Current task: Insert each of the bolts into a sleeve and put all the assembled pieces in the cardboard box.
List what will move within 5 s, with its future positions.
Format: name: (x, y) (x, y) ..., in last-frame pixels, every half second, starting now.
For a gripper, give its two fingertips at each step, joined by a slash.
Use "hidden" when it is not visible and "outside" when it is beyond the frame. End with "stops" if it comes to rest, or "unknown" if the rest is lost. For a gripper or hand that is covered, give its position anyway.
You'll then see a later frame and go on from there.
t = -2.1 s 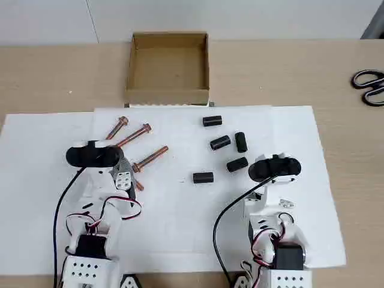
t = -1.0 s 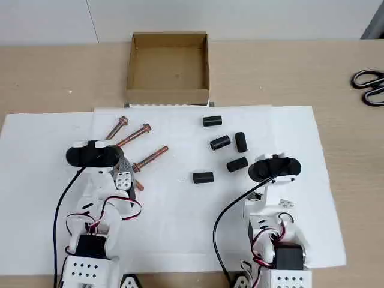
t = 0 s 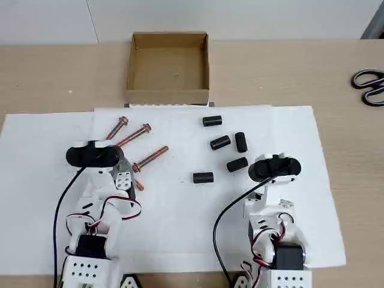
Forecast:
left gripper: (112, 149)/(118, 149) (112, 149)/(118, 149) (117, 148)/(123, 149) (122, 146)/(128, 148) (122, 141)/(130, 143) (101, 125)/(118, 128) (92, 114)/(113, 117) (91, 98)/(112, 100) (85, 107)/(105, 108) (90, 136)/(107, 142) (98, 149)/(114, 158)
right gripper: (262, 170)/(268, 169) (262, 170)/(268, 169) (262, 170)/(268, 169) (262, 170)/(268, 169) (262, 170)/(268, 169) (262, 170)/(268, 169) (263, 169)/(270, 169) (266, 166)/(279, 164) (257, 157)/(271, 154) (217, 173)/(227, 162) (201, 183)/(209, 169)

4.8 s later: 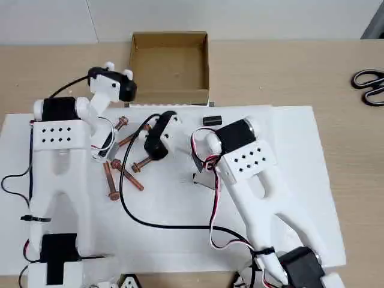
left gripper: (98, 147)/(115, 155) (98, 153)/(112, 162) (98, 169)/(112, 178) (98, 169)/(112, 178) (98, 169)/(112, 178) (102, 152)/(116, 161) (107, 134)/(121, 144) (112, 121)/(126, 131) (123, 127)/(135, 137) (131, 130)/(143, 140) (135, 132)/(144, 140)
right gripper: (202, 183)/(210, 169) (199, 184)/(206, 169) (200, 185)/(206, 170) (200, 183)/(204, 172) (200, 178)/(204, 167) (225, 173)/(231, 164) (249, 169)/(257, 162) (269, 171)/(279, 166) (270, 185)/(281, 180) stops

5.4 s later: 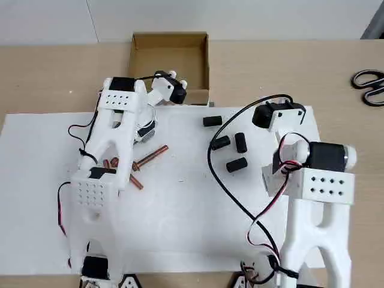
copper flange bolt: hidden hidden (122, 95) (112, 73) (119, 103) (125, 129) (137, 148) (160, 163) (164, 164) (168, 167) (174, 174)
black cylindrical sleeve: hidden hidden (284, 172) (284, 169) (229, 171) (195, 177) (192, 185) (188, 185) (182, 190) stops
left gripper: (138, 133)/(143, 139) (136, 108)/(141, 112) (122, 83)/(130, 86) (109, 65)/(118, 65) (111, 93)/(121, 90) (113, 120)/(124, 114) (123, 142)/(135, 135) (148, 156)/(161, 149) (152, 155)/(166, 151) (156, 156)/(169, 152) (161, 164)/(177, 168)
right gripper: (271, 187)/(281, 182) (271, 187)/(281, 182) (278, 176)/(292, 173) (277, 173)/(292, 172) (221, 177)/(236, 171) (187, 184)/(202, 174) (186, 192)/(200, 181) (182, 191)/(196, 181) (176, 196)/(190, 184) (177, 194)/(191, 183) (178, 193)/(192, 180)

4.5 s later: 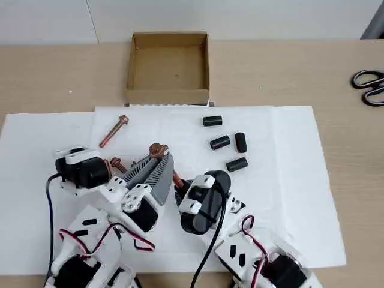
copper flange bolt: (168, 167) (174, 174) (181, 181) (184, 185) (195, 177) (221, 164) (236, 156) (229, 136) (215, 98) (201, 67) (188, 68)
black cylindrical sleeve: (183, 189) (184, 189) (185, 188) (186, 188) (196, 180) (222, 168) (235, 160) (235, 156) hidden hidden hidden
left gripper: (156, 156)/(169, 152) (161, 164)/(177, 168) (167, 171)/(184, 183) (166, 172)/(189, 188) (145, 162)/(165, 171) (116, 154)/(122, 155) (108, 153)/(114, 154) stops
right gripper: (177, 194)/(191, 183) (178, 193)/(192, 180) (179, 192)/(193, 178) (180, 191)/(193, 176) (191, 184)/(203, 172) (215, 170)/(229, 162) (227, 159)/(242, 155) (221, 139)/(236, 136) (208, 103)/(221, 100) (195, 75)/(207, 71) (184, 76)/(196, 72)

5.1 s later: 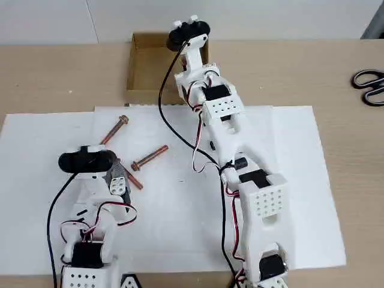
copper flange bolt: (188, 68) (189, 74) stops
black cylindrical sleeve: hidden (241, 142) (241, 142) (241, 142) (241, 142) (241, 142) (242, 142) (244, 139) (242, 131) (255, 145) (267, 158)
left gripper: (108, 152)/(114, 154) (108, 152)/(114, 154) (108, 152)/(114, 154) (108, 152)/(114, 154) (108, 152)/(114, 154) (108, 152)/(114, 154) (108, 152)/(114, 154) (108, 152)/(114, 154) (107, 153)/(113, 154) (103, 154)/(109, 155) (100, 155)/(106, 155)
right gripper: (182, 76)/(197, 72) (182, 81)/(199, 77) (190, 99)/(206, 94) (219, 120)/(235, 117) (229, 134)/(246, 132) (232, 140)/(247, 137) (235, 139)/(249, 137) (238, 135)/(249, 134) (236, 128)/(248, 127) (249, 143)/(261, 144) (261, 158)/(273, 160)

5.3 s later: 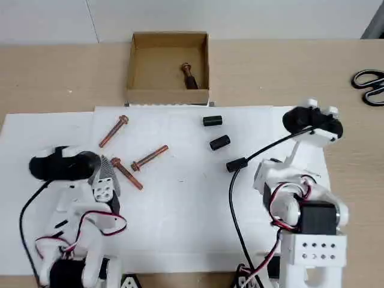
copper flange bolt: (114, 132) (114, 132) (114, 132) (114, 132) (114, 132) (114, 132) (114, 132) hidden hidden hidden (113, 89)
left gripper: (97, 155)/(103, 156) (94, 140)/(105, 140) (100, 131)/(115, 133) (103, 128)/(117, 135) (100, 122)/(113, 130) (109, 123)/(123, 131) (110, 123)/(123, 131) (115, 125)/(125, 132) (118, 118)/(124, 123) (116, 105)/(122, 109) (114, 73)/(121, 75)

